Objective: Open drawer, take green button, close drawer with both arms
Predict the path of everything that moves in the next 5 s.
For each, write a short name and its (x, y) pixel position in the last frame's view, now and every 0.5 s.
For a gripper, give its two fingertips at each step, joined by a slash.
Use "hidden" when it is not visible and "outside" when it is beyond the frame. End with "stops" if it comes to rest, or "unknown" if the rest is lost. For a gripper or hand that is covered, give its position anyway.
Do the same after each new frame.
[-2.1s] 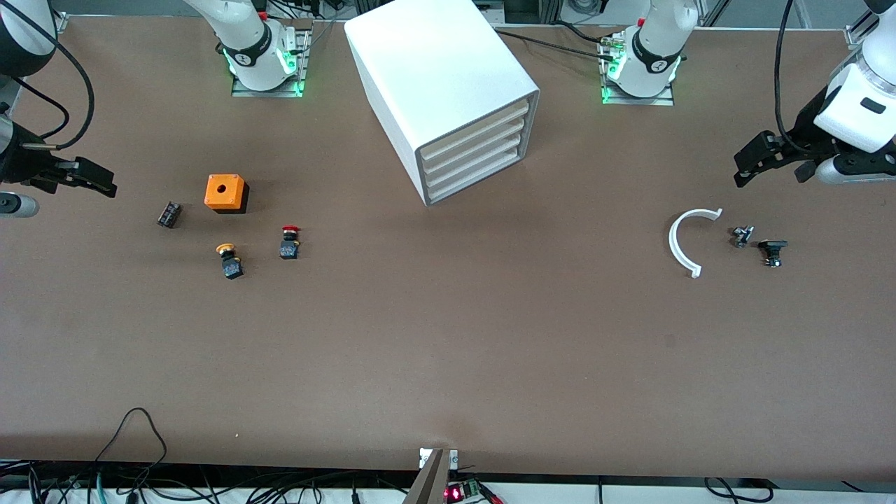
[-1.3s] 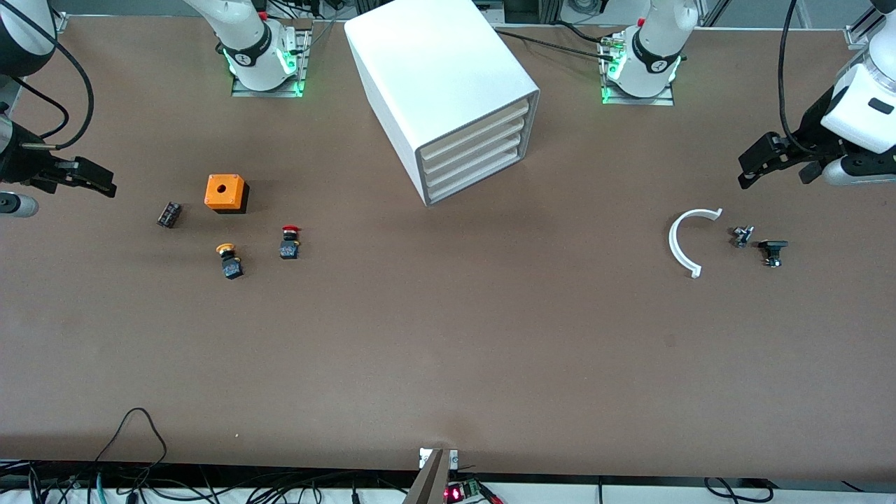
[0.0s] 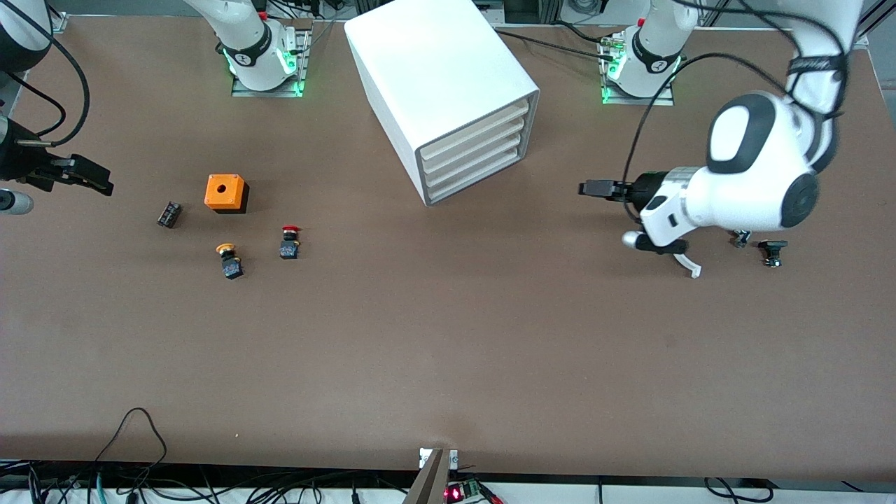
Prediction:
white bottom drawer: (454, 133) (454, 133) (454, 133) (455, 135) (468, 155) (481, 174) (489, 186) stops
robot's left gripper: (581, 189)/(615, 195) (528, 169)/(545, 183) (487, 151)/(503, 164) (486, 144)/(494, 149) (497, 169)/(500, 171) (523, 221)/(532, 226) (590, 241)/(617, 258) (709, 217)/(755, 237) (756, 190)/(817, 201) (760, 196)/(822, 207) (765, 198)/(828, 206)
robot's right gripper: (53, 187)/(108, 191) (51, 186)/(106, 190) (51, 186)/(106, 189) (52, 185)/(107, 189) (71, 193)/(124, 195) (125, 218)/(175, 214) (215, 224)/(263, 211) (321, 228)/(360, 201) (427, 226)/(452, 188) (460, 214)/(467, 172) (467, 219)/(468, 178)

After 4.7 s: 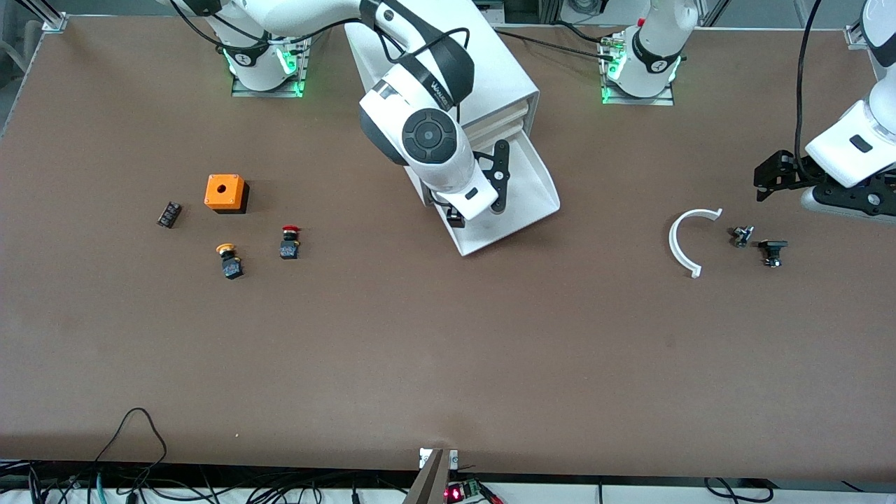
green push button: hidden hidden hidden (482, 196) (482, 196) (483, 196) (486, 197) hidden hidden (337, 253) (339, 251)
robot's left gripper: (761, 197)/(823, 207) (765, 200)/(827, 205) (760, 200)/(820, 204) (759, 200)/(820, 204) (759, 201)/(819, 205) (754, 202)/(814, 206) (749, 204)/(808, 207) (697, 233)/(748, 230) (600, 266)/(639, 257) (531, 259)/(565, 249) (509, 233)/(543, 225)
robot's right gripper: (462, 216)/(465, 174) (470, 220)/(470, 180) (483, 217)/(480, 180) (487, 212)/(482, 176) (485, 213)/(481, 184) (487, 208)/(485, 192) (493, 206)/(490, 191) (459, 242)/(461, 225) (372, 279)/(381, 262) (319, 283)/(333, 271) (318, 269)/(334, 264)

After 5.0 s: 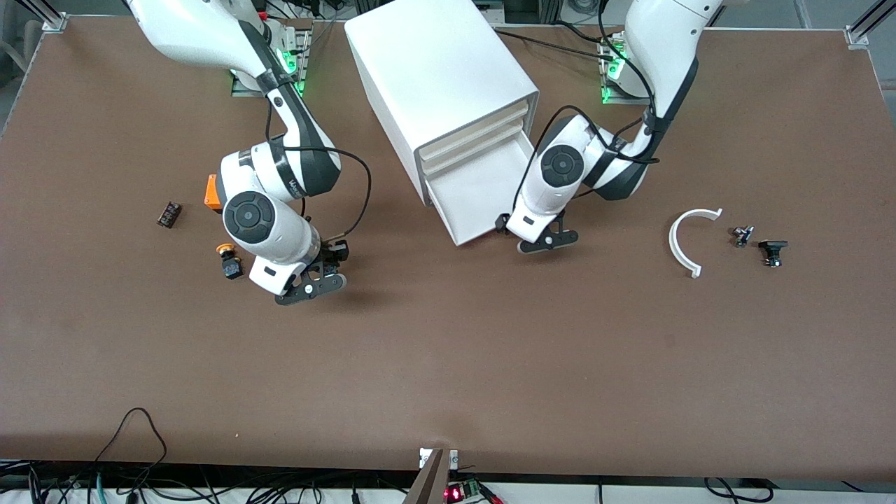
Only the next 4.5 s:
white bottom drawer: (483, 176) (466, 151) (454, 133) stops
robot's left gripper: (507, 231)/(541, 224) (481, 197)/(516, 194) (469, 178)/(503, 178) (511, 223)/(547, 216) (613, 259)/(657, 255) (734, 208)/(791, 213) (760, 191)/(818, 198) stops
robot's right gripper: (318, 269)/(335, 264) (326, 262)/(343, 260) (336, 257)/(351, 256) (331, 254)/(353, 253) (309, 251)/(348, 254) (222, 241)/(268, 251) (120, 229)/(170, 243) (48, 212)/(103, 222) (44, 208)/(101, 213) (48, 188)/(105, 192)

